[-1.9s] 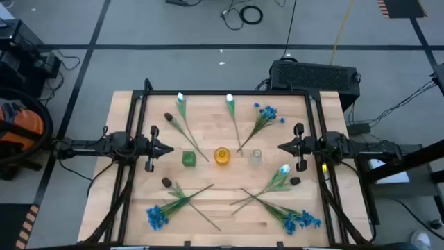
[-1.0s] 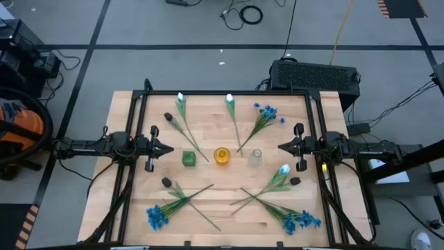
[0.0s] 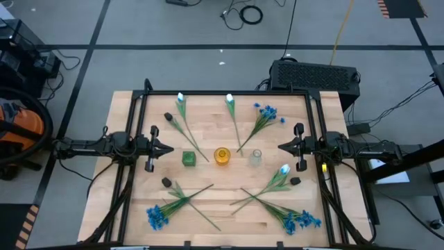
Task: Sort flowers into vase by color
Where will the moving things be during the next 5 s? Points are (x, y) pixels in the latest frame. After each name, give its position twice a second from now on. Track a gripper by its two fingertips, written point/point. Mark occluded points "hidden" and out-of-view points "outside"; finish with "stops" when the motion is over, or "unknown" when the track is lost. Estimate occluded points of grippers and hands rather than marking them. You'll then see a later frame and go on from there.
robot's left gripper: (174, 150)/(174, 151) (174, 150)/(174, 151) (174, 150)/(174, 151) (174, 150)/(174, 151) (174, 150)/(174, 151) (174, 150)/(174, 151) (174, 150)/(174, 151) (174, 150)/(174, 151) (174, 150)/(174, 151) (172, 148)/(172, 149) (165, 129)/(164, 130)
robot's right gripper: (278, 147)/(278, 147) (278, 147)/(278, 147) (278, 147)/(278, 147) (278, 147)/(278, 147) (278, 147)/(278, 147) (278, 146)/(278, 146) (288, 134)/(288, 134) (277, 124)/(277, 124) (263, 136)/(263, 135) stops

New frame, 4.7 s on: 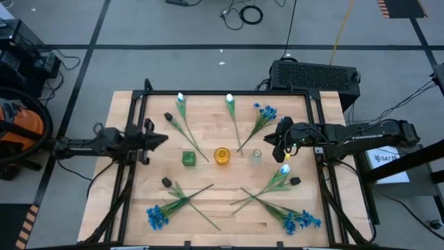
robot's left gripper: (167, 136)/(167, 138) (177, 130)/(177, 131) (201, 148)/(201, 149) (213, 142)/(213, 144) (211, 134)/(211, 136) stops
robot's right gripper: (264, 139)/(264, 138) (263, 139)/(263, 138) (263, 140)/(264, 138) (263, 136)/(264, 135) (258, 123)/(260, 122) (259, 116)/(260, 115) (259, 115)/(261, 115) (256, 122)/(264, 121) (257, 122)/(267, 123) (255, 124)/(264, 124) (259, 118)/(261, 118)

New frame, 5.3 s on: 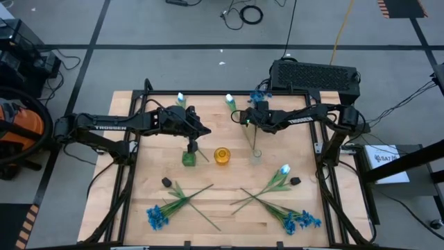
blue flower bunch: (258, 111) (262, 108) (266, 106) (258, 115) (246, 127) (243, 129) (242, 130) (242, 130) (244, 132) stops
robot's left gripper: (210, 131)/(210, 132) (211, 130)/(211, 131) (217, 130)/(218, 131) (230, 140)/(230, 147) (242, 146)/(242, 159) (243, 149)/(243, 160) (244, 153)/(244, 158) (249, 157)/(249, 159) stops
robot's right gripper: (255, 112)/(256, 112) (259, 93)/(259, 93) (268, 104)/(268, 103) (251, 125)/(251, 124) (243, 134)/(243, 133) (240, 136)/(240, 136) (239, 137)/(239, 136) (239, 137)/(239, 137) (241, 140)/(242, 136) (245, 146)/(246, 134) (243, 150)/(243, 138)

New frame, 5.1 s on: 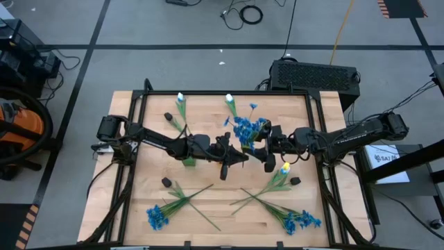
blue flower bunch: (246, 134) (247, 133) (248, 133) (251, 129) (249, 127) (244, 127) (239, 127) (233, 125) (228, 122) (225, 121) (223, 128)
robot's left gripper: (248, 158)/(248, 159) (248, 158)/(248, 159) (245, 152)/(245, 158) (223, 146)/(222, 154) (209, 131)/(211, 140) (219, 139)/(220, 148) (216, 143)/(217, 151) (206, 142)/(206, 150) (204, 143)/(204, 152) (204, 142)/(205, 151) (204, 139)/(205, 148)
robot's right gripper: (243, 149)/(243, 138) (244, 144)/(244, 141) (247, 142)/(247, 142) (251, 138)/(251, 138) (251, 137)/(251, 136) (247, 134)/(247, 134) (237, 135)/(237, 134) (232, 126)/(232, 126) (224, 128)/(224, 128) (223, 129)/(224, 128) (223, 134)/(224, 130)

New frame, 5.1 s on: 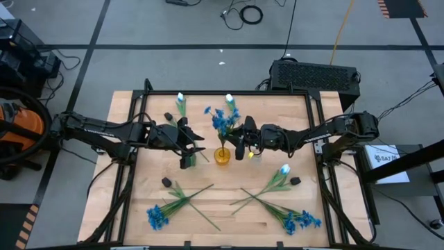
blue flower bunch: (171, 208) (171, 208) (171, 208) (171, 208) (171, 208) (171, 208) (172, 208) (172, 208) (172, 202) (170, 191) (171, 184)
robot's left gripper: (204, 139)/(205, 148) (202, 140)/(202, 149) (196, 138)/(197, 147) (178, 155)/(179, 164) (172, 180)/(172, 189) (178, 195)/(180, 204) (181, 197)/(183, 205) (181, 201)/(181, 206) (178, 198)/(178, 199) (177, 186)/(177, 187) (178, 183)/(178, 184)
robot's right gripper: (222, 136)/(224, 132) (223, 141)/(226, 133) (234, 143)/(237, 133) (244, 143)/(247, 132) (253, 144)/(255, 133) (255, 149)/(257, 138) (255, 149)/(257, 138) (254, 149)/(255, 138) (257, 159)/(255, 145) (231, 178)/(230, 162) (209, 191)/(208, 176)

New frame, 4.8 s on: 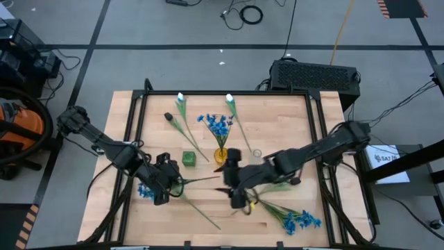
blue flower bunch: (170, 185) (172, 183) (174, 181) (176, 179) (179, 184) (197, 184) (208, 160) (204, 138) stops
robot's left gripper: (178, 183)/(178, 184) (180, 184)/(180, 185) (180, 184)/(180, 185) (183, 178)/(183, 180) (186, 165)/(187, 175) (168, 144)/(170, 154) (169, 141)/(171, 151) (196, 168)/(198, 178) (218, 170)/(219, 182) (228, 166)/(228, 179) (220, 156)/(221, 169)
robot's right gripper: (215, 189)/(214, 173) (207, 188)/(206, 174) (210, 182)/(210, 177) (213, 180)/(213, 180) (217, 179)/(217, 179) (242, 180)/(242, 180) (256, 167)/(256, 167) (244, 155)/(244, 155) (243, 158)/(243, 157) stops

